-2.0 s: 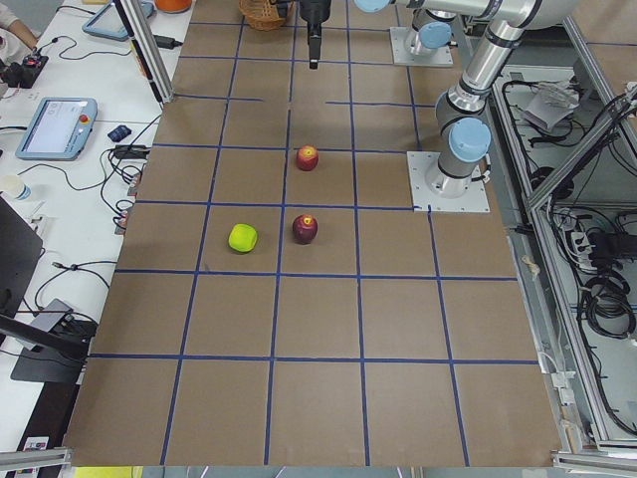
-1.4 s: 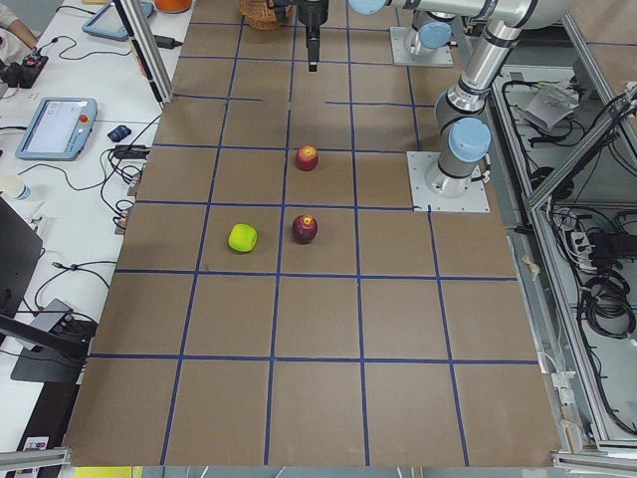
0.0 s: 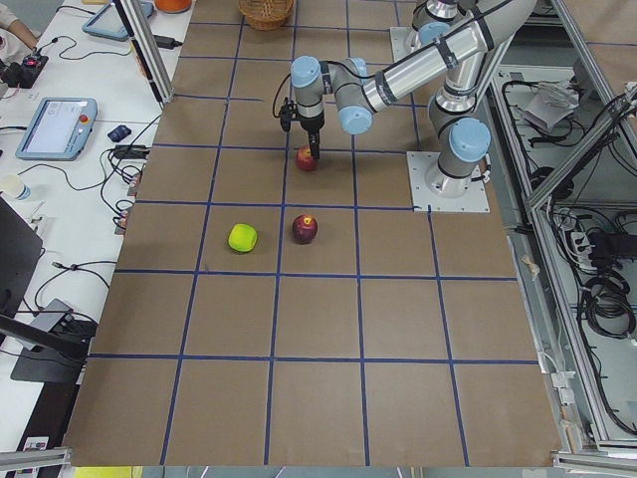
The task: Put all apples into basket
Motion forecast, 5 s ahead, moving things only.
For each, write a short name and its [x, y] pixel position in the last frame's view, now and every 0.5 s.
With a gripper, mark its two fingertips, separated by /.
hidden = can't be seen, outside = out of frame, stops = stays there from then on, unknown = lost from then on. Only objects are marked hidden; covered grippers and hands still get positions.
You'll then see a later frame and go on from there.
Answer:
red-yellow apple: [307, 158] [302, 151] [297, 144] [293, 132] [290, 114] [287, 96] stops
robot's left gripper: [317, 159]/[316, 139] [312, 165]/[312, 145] [306, 160]/[306, 144] [292, 121]/[290, 105] [291, 94]/[289, 79] [286, 99]/[284, 81] [267, 126]/[266, 105] [279, 200]/[281, 176] [303, 238]/[303, 213] stops
robot's right gripper: outside outside outside outside outside outside outside [295, 35]/[298, 22] [288, 75]/[293, 61] [286, 94]/[290, 80] [283, 101]/[288, 87]

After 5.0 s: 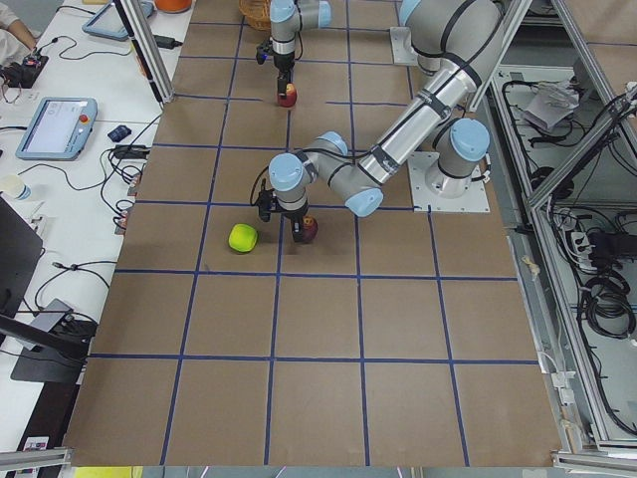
red-yellow apple: [287, 96] [284, 88] [283, 83] hidden hidden hidden hidden hidden hidden hidden hidden
dark red apple: [305, 228] [305, 225] [302, 206] [292, 155] [282, 103] [281, 92] stops
robot's left gripper: [302, 239]/[300, 214] [305, 243]/[305, 221] [296, 218]/[298, 198] [283, 152]/[284, 135] [279, 108]/[278, 92] [282, 102]/[281, 87] [265, 90]/[264, 71] [239, 105]/[240, 82] [241, 175]/[249, 151] [244, 233]/[254, 207] [239, 248]/[249, 223]
robot's right gripper: [283, 101]/[288, 87] [282, 102]/[286, 90] [273, 73]/[277, 63] [268, 9]/outside outside outside outside outside outside [275, 29]/[278, 18] [278, 64]/[284, 53]

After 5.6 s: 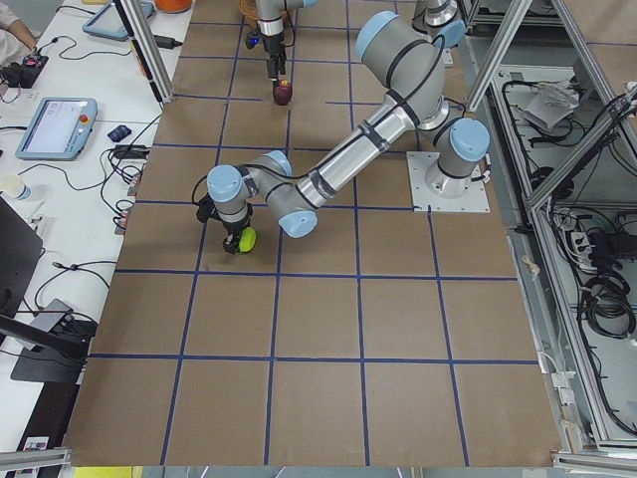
green apple: [243, 238] [248, 199] [254, 159] [261, 132] [270, 118] [279, 104] [285, 96] stops
robot's left gripper: [237, 250]/[247, 227] [246, 209]/[251, 187] [255, 158]/[256, 136] [257, 133]/[255, 113] [271, 102]/[270, 85] [282, 100]/[281, 84] [283, 99]/[282, 82] [270, 91]/[269, 71] [284, 95]/[286, 73] [299, 87]/[299, 65] [302, 78]/[301, 57]
robot's right gripper: [277, 88]/[283, 77] [279, 94]/[285, 83] [280, 97]/[286, 87] [270, 68]/[277, 59] [264, 10]/[269, 0] outside [265, 0]/outside [268, 6]/outside [271, 2]/outside outside [269, 34]/[274, 23]

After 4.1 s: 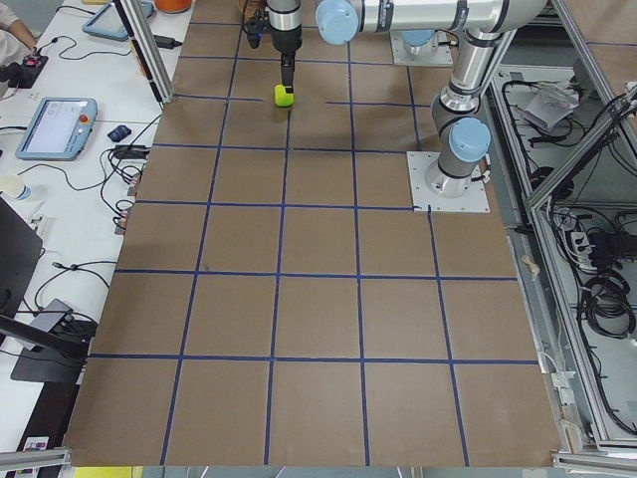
green apple: [285, 96] [285, 96] [285, 96] [285, 96] [285, 96] [281, 89] [274, 75] hidden hidden hidden hidden
robot's left gripper: [288, 94]/[289, 72] [299, 86]/[299, 65] [302, 77]/[301, 57] stops
robot's right gripper: [271, 1]/outside outside [270, 40]/[274, 29] [274, 77]/[279, 65] [283, 93]/[286, 81] [282, 105]/[285, 92] [275, 102]/[278, 91] [260, 45]/[266, 35] [262, 6]/outside [267, 8]/outside [265, 12]/[269, 1]

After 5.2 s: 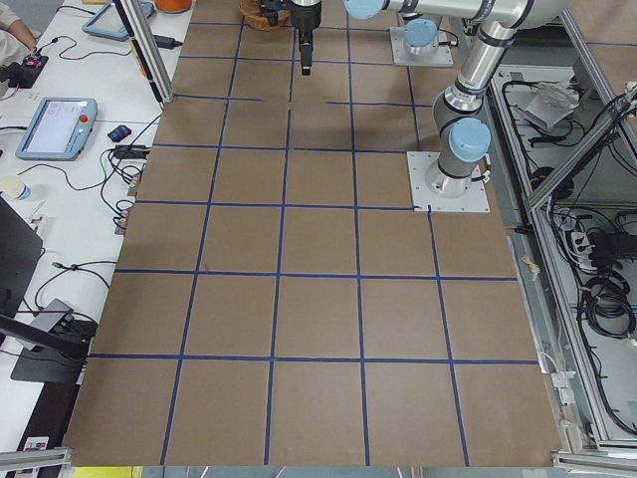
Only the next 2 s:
robot's right gripper: [265, 12]/[269, 1] [269, 4]/outside outside outside outside

